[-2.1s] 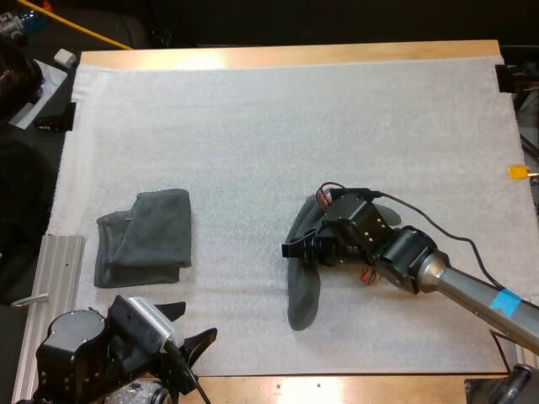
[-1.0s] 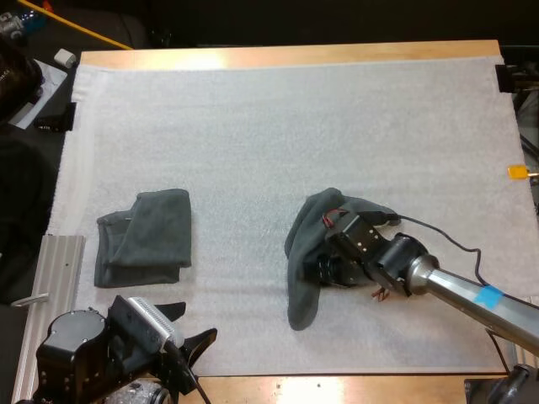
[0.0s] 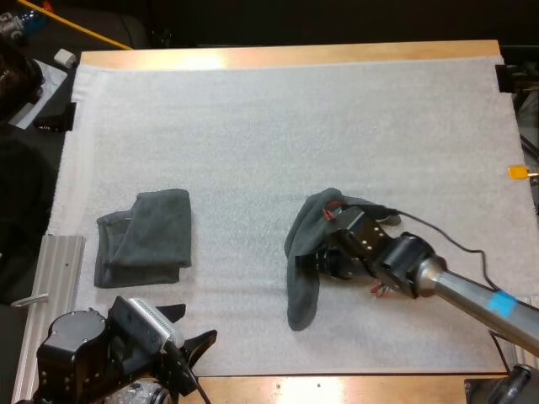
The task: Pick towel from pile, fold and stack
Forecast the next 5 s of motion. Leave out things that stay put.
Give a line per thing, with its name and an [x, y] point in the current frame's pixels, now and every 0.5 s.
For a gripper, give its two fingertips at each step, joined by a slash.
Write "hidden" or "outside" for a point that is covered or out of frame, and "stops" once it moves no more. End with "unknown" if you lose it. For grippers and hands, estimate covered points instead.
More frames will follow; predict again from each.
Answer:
right gripper: [296, 262]/[302, 264] [323, 276]/[327, 279] [328, 286]/[344, 280] [320, 288]/[333, 284] [307, 280]/[320, 280] [293, 270]/[306, 273] [284, 256]/[298, 260] [296, 247]/[307, 249] [320, 238]/[327, 240] [323, 263]/[341, 263] [335, 246]/[350, 248]

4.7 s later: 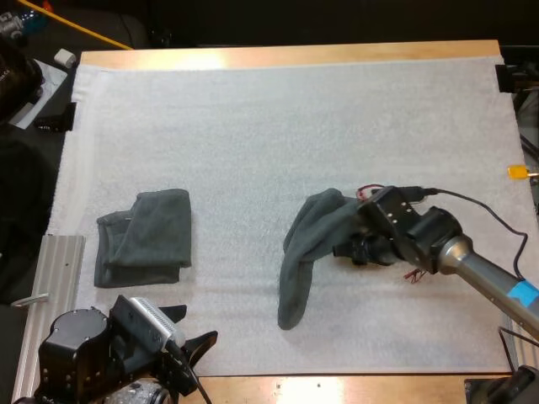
dark grey towel: [319, 241] [319, 241] [319, 241] [321, 241] [331, 242] [342, 243] [349, 246] stops
left gripper: [216, 335]/[185, 309] [216, 335]/[185, 309] [216, 335]/[185, 309] [217, 335]/[185, 308] [217, 332]/[186, 306] [218, 330]/[187, 304] [227, 322]/[198, 296] [260, 328]/[232, 357] [299, 326]/[282, 348] [321, 332]/[315, 350] [326, 322]/[328, 341]
right gripper: [334, 251]/[351, 252] [335, 242]/[350, 245] [337, 235]/[347, 239] [340, 237]/[344, 240] [354, 253]/[358, 256] [368, 270]/[372, 273] [379, 295]/[382, 296] stops

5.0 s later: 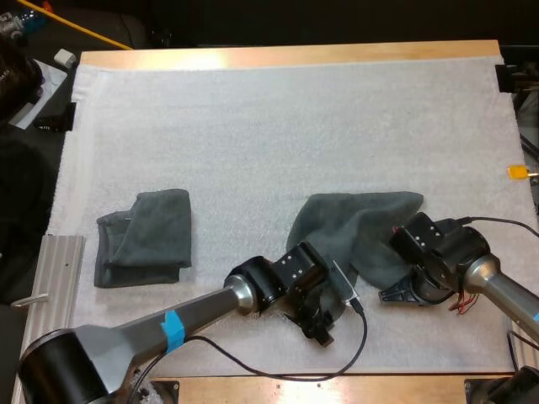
dark grey towel: [349, 246] [349, 245] [347, 254] [345, 262] [341, 273] [336, 289] [326, 291] [311, 274] [310, 257] [309, 250] [309, 250]
left gripper: [326, 322]/[328, 341] [323, 316]/[328, 338] [312, 320]/[316, 337] [301, 325]/[305, 335] [288, 330]/[292, 336] [272, 341]/[275, 348] [265, 323]/[268, 329] [263, 269]/[264, 276] [265, 238]/[265, 245] [258, 211]/[265, 228] [252, 190]/[257, 210]
right gripper: [380, 295]/[383, 297] [380, 295]/[383, 297] [385, 289]/[388, 291] [389, 283]/[393, 284] [397, 280]/[401, 281] [409, 290]/[413, 290] [389, 278]/[393, 279] [357, 236]/[361, 238] [355, 198]/[361, 203] [349, 170]/[368, 187] [353, 165]/[364, 180]

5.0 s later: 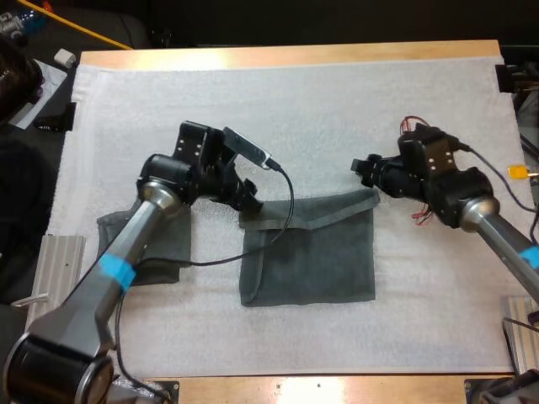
left gripper: [252, 190]/[257, 210] [235, 214]/[238, 234] [222, 241]/[224, 261] [219, 254]/[220, 274] stops
right gripper: [353, 165]/[364, 180] [364, 207]/[380, 214] [337, 240]/[347, 242] [304, 245]/[309, 246] [282, 232]/[285, 235] [272, 224]/[275, 226] [261, 198]/[264, 200] [257, 162]/[260, 165] [271, 178]/[275, 179] [270, 247]/[274, 250] [262, 237]/[266, 240]

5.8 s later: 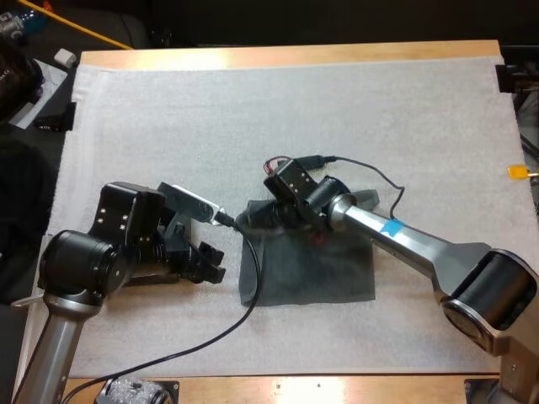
right gripper: [249, 221]/[253, 223] [244, 159]/[248, 161] [253, 166]/[257, 169] [253, 214]/[256, 216] [252, 227]/[255, 230] [245, 223]/[249, 225] [232, 203]/[235, 206] [230, 173]/[233, 176] [246, 182]/[249, 183] [256, 227]/[259, 231] [251, 229]/[254, 232]

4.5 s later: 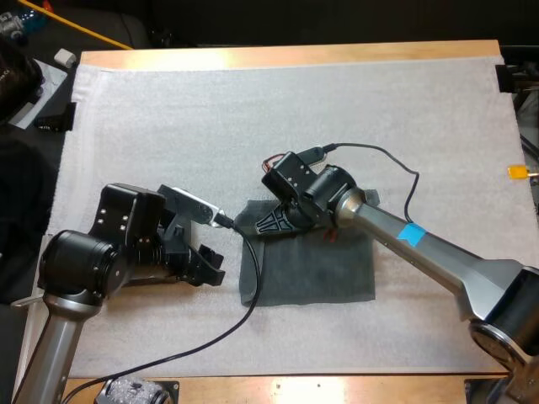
dark grey towel: [308, 250] [308, 250] [308, 250] [308, 250] [308, 250] [308, 250] [307, 250] [305, 249] [300, 246] [294, 247] [294, 247]
right gripper: [256, 227]/[259, 231] [251, 229]/[254, 232] [245, 227]/[248, 230] [240, 216]/[244, 218] [241, 197]/[244, 199] [246, 193]/[249, 195] [259, 238]/[263, 241] [247, 232]/[250, 235] [234, 183]/[237, 185] [232, 164]/[235, 167] [246, 190]/[249, 193]

